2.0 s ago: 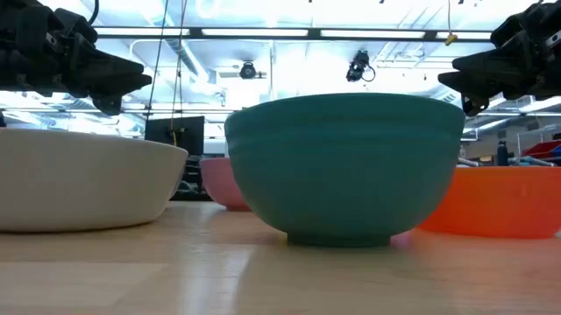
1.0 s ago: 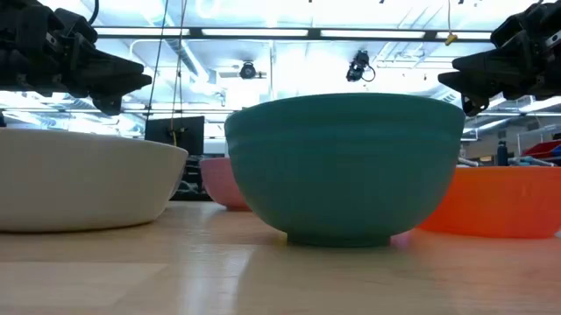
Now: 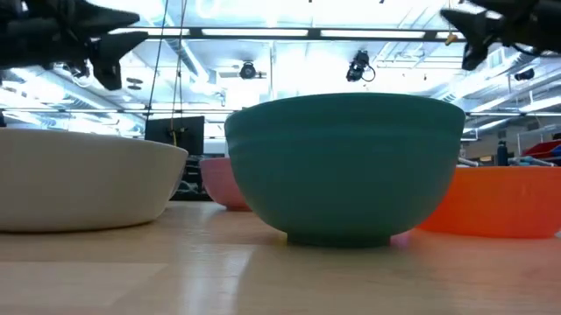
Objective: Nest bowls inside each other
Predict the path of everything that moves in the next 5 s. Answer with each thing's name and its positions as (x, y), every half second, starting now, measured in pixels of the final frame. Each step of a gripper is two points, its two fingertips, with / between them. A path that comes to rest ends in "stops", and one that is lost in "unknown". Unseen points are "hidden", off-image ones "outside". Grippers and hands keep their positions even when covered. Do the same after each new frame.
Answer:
robot's left gripper: (148, 37)/(140, 22) (187, 48)/(186, 39) (199, 42)/(200, 31) (194, 60)/(196, 51) (166, 87)/(170, 82) (161, 104)/(169, 99) (160, 105)/(168, 101) (121, 126)/(119, 124) (95, 126)/(82, 120) (77, 148)/(62, 145) (71, 165)/(55, 164)
robot's right gripper: outside/(438, 13) (340, 27)/(341, 40) outside/(285, 10) (261, 22)/(262, 38) (272, 75)/(282, 82) (287, 114)/(302, 124) (269, 156)/(285, 164) (274, 139)/(289, 146) (278, 133)/(292, 141) stops

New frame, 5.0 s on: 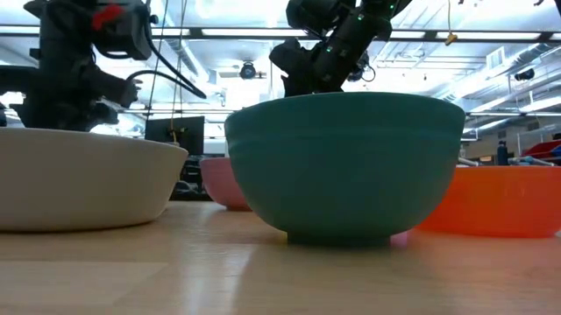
blue bowl: hidden hidden (146, 182) (146, 182) (146, 182) (146, 182) (146, 182) (146, 182) (152, 182) (150, 150) (127, 140)
robot's left gripper: (71, 165)/(55, 164) (85, 153)/(72, 150) (151, 84)/(143, 75) outside (169, 3)/outside (175, 7)/outside outside stops
robot's right gripper: (276, 131)/(289, 139) (272, 127)/(285, 135) (228, 67)/(240, 79) (182, 132)/(196, 139) (175, 157)/(193, 165) (175, 159)/(192, 167) (172, 161)/(186, 168) (176, 164)/(182, 167) (181, 166)/(181, 166) (177, 153)/(177, 153) (160, 105)/(160, 105)

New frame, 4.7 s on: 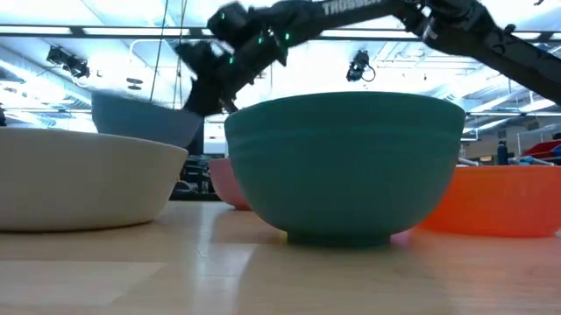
blue bowl: (146, 129) (114, 147) (82, 165) (75, 169) (75, 169) (75, 169) (75, 169) (75, 169) (75, 169) (75, 169) (71, 167)
green bowl: (345, 167) (345, 167) (345, 167) (345, 167) (345, 167) (345, 167) (316, 142) (267, 99) (184, 94) (101, 89) (84, 133)
robot's left gripper: outside outside outside outside outside (174, 3)/outside (174, 3)/outside outside outside outside outside
robot's right gripper: (175, 119)/(175, 119) (156, 106)/(156, 106) (167, 123)/(182, 132) (283, 103)/(286, 108) (301, 73)/(288, 81) (297, 163)/(285, 161) (289, 199)/(285, 198) (234, 112)/(233, 112) (154, 69)/(154, 69) (123, 94)/(123, 94) (121, 112)/(133, 120)

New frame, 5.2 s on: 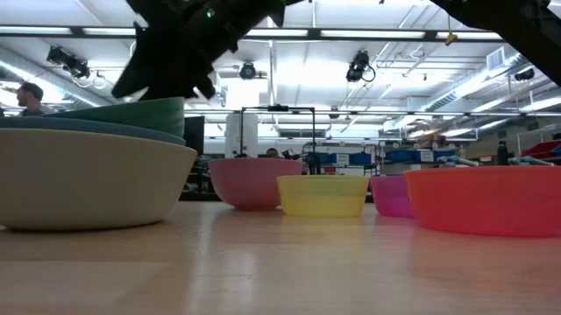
green bowl: (85, 151) (85, 151) (75, 149) (65, 147) stops
light pink bowl: (256, 183) (256, 183) (256, 183) (256, 183) (256, 183) (259, 183) (242, 156) (188, 88) (129, 71) (63, 132) (63, 132)
robot's right gripper: (115, 94)/(133, 106) (142, 119)/(158, 124) (138, 89)/(153, 95) (200, 122)/(213, 124) (210, 133)/(225, 141) (214, 183)/(229, 186) (221, 176)/(222, 177) (138, 50)/(138, 50) (106, 26)/(107, 27) outside/(105, 33) (199, 86)/(209, 90)

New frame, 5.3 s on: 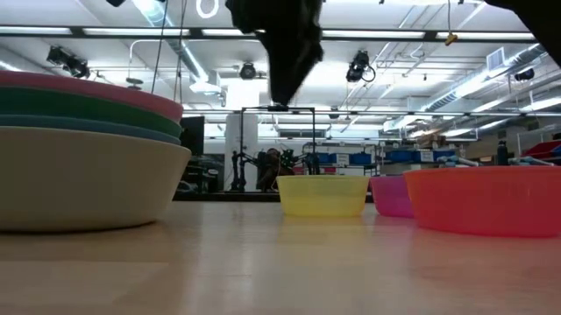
translucent yellow bowl: (323, 196) (323, 196) (309, 180) (243, 102) (177, 44) (123, 50) hidden hidden hidden hidden hidden
robot's left gripper: (166, 1)/outside (164, 4)/outside (164, 4)/outside (168, 6)/outside (171, 9)/outside (171, 9)/outside (171, 9)/outside (166, 15)/(167, 4) stops
robot's right gripper: (275, 102)/(282, 105) (296, 151)/(302, 152) (299, 217)/(304, 214) (265, 127)/(265, 127) (157, 4)/(157, 4) outside outside/(136, 1) (328, 108)/(327, 110) (359, 117)/(363, 115) (387, 165)/(392, 166) (376, 191)/(382, 192)

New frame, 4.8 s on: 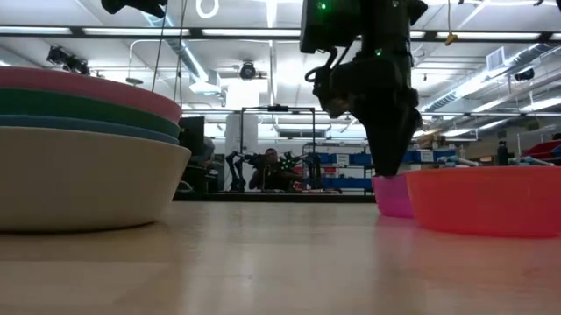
translucent magenta bowl: (415, 197) (394, 196) (286, 96) (198, 27) (146, 31) (100, 71) (82, 88) (83, 90) hidden hidden hidden
robot's left gripper: (164, 17)/(166, 5) (165, 17)/(167, 6) (166, 17)/(168, 6) (167, 16)/(169, 5) (168, 16)/(170, 5) (167, 16)/(170, 5) (167, 16)/(170, 5) (167, 16)/(170, 5) (166, 17)/(169, 7) (165, 18)/(168, 7) (164, 36)/(167, 27)
robot's right gripper: (381, 177)/(386, 179) (368, 206)/(370, 207) (276, 113)/(276, 113) outside outside outside/(126, 16) outside/(144, 29) outside/(135, 10) (142, 50)/(148, 68) (348, 65)/(349, 76) (444, 119)/(439, 138)

